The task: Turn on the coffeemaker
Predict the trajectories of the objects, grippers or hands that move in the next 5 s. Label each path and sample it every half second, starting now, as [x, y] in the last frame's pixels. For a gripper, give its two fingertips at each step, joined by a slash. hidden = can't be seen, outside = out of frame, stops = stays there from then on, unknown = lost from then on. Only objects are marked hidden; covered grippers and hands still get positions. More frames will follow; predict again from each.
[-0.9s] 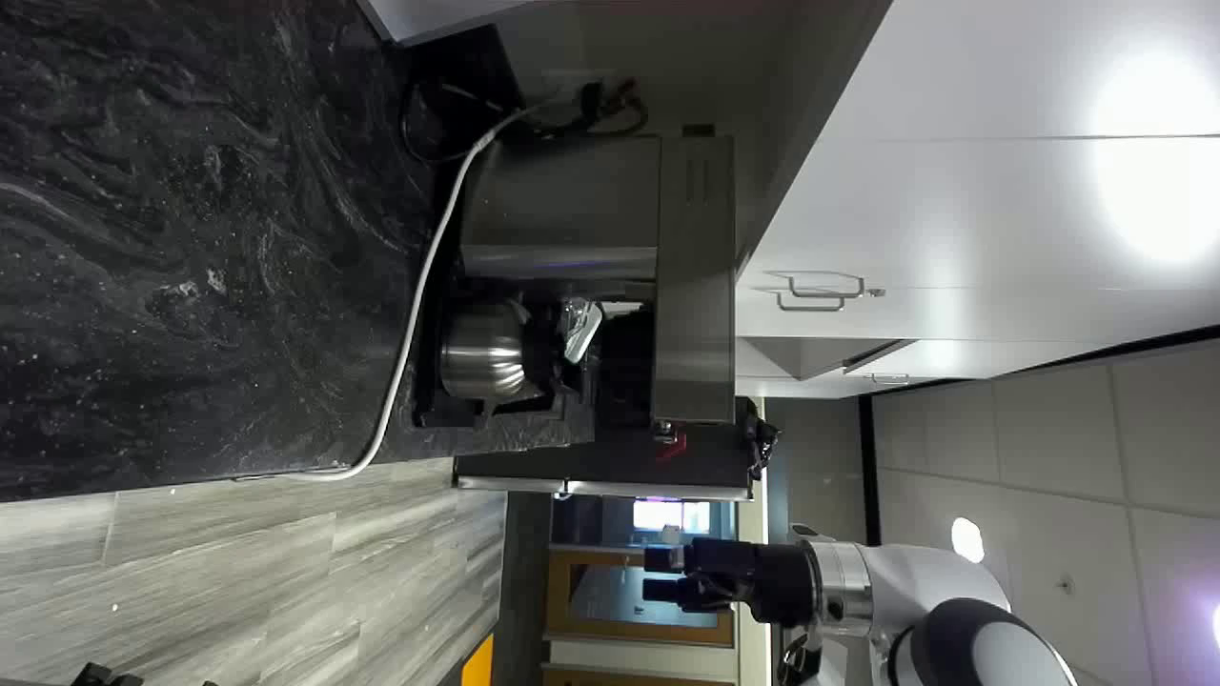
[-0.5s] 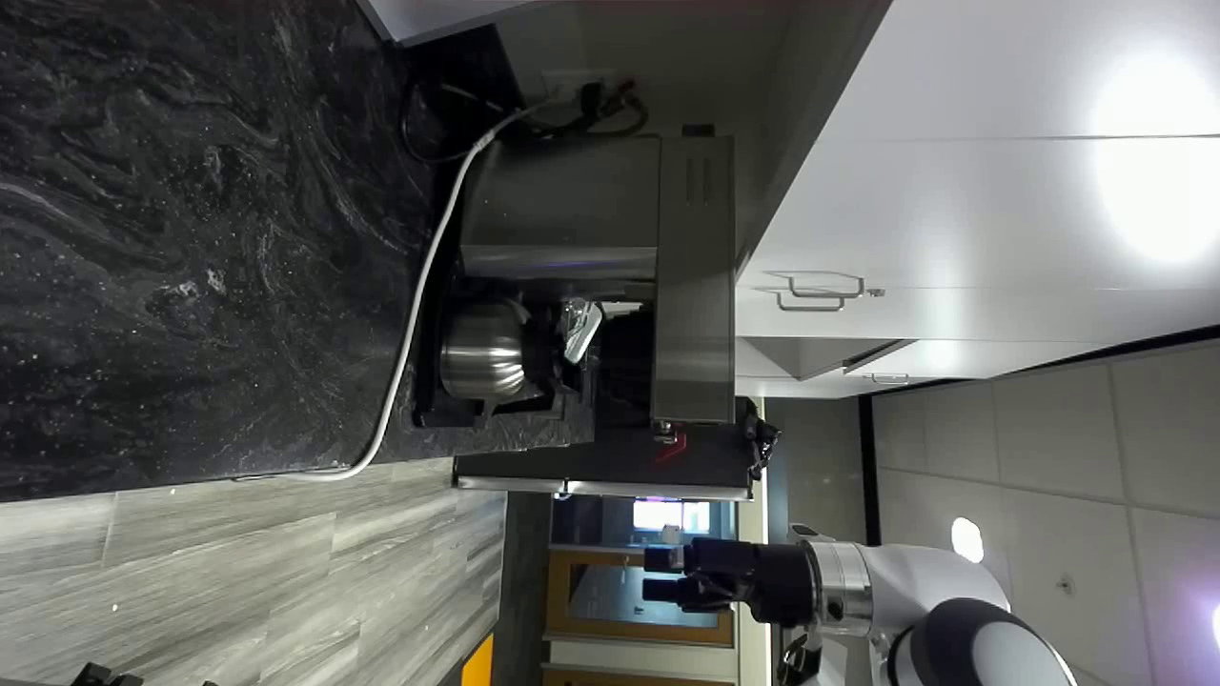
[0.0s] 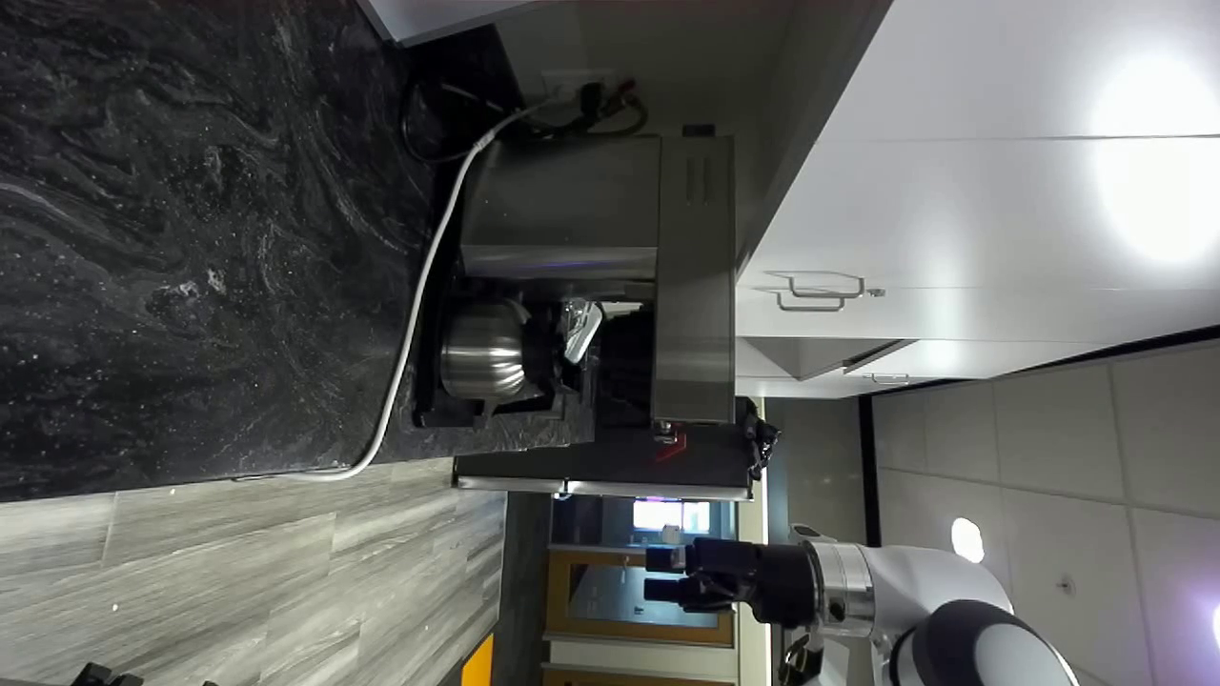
gripper: [643, 586]/[645, 560] [669, 589]/[673, 564] [684, 598]/[689, 592] [693, 598]/[696, 615] [696, 592]/[698, 608] [689, 549]/[682, 561] [675, 526]/[666, 541] [673, 516]/[666, 525] [670, 483]/[669, 483] [665, 467]/[665, 467] [669, 465]/[669, 465]

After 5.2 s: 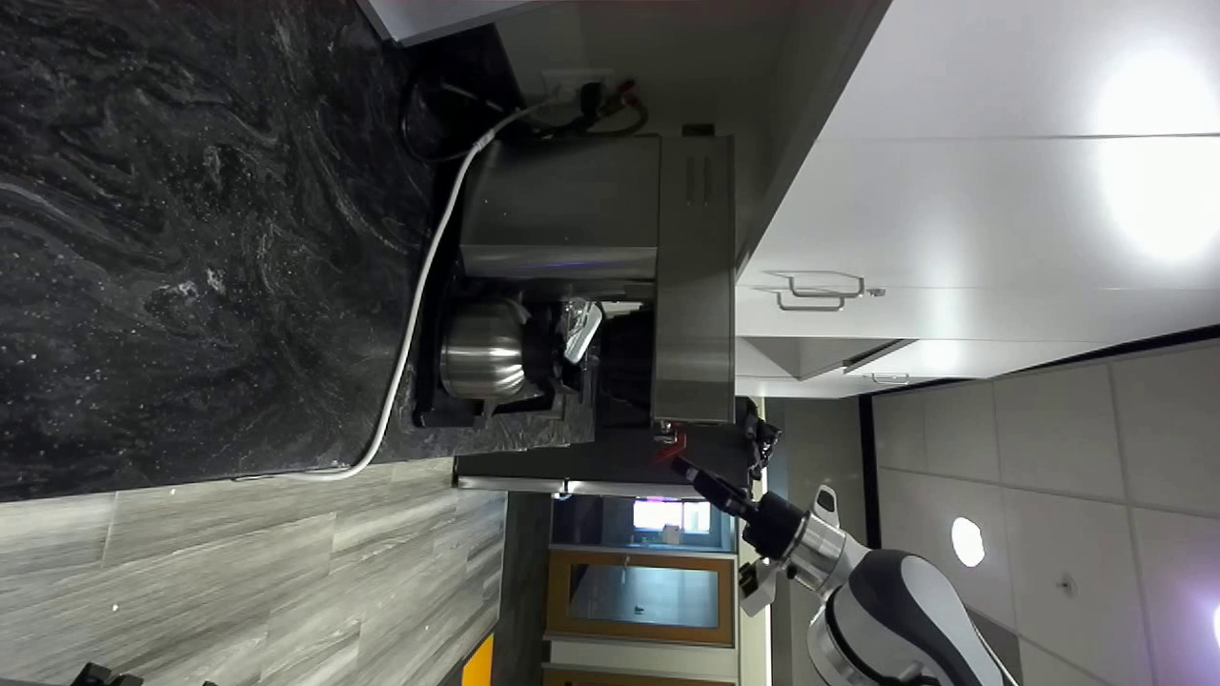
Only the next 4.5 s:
gripper: [673, 463]/[673, 463] [681, 453]/[681, 453] [678, 449]/[678, 449] [677, 445]/[677, 445] [674, 441]/[674, 441] [675, 435]/[675, 435] [675, 433]/[675, 433] [676, 430]/[676, 430] [678, 431]/[678, 431] [699, 451]/[699, 451]

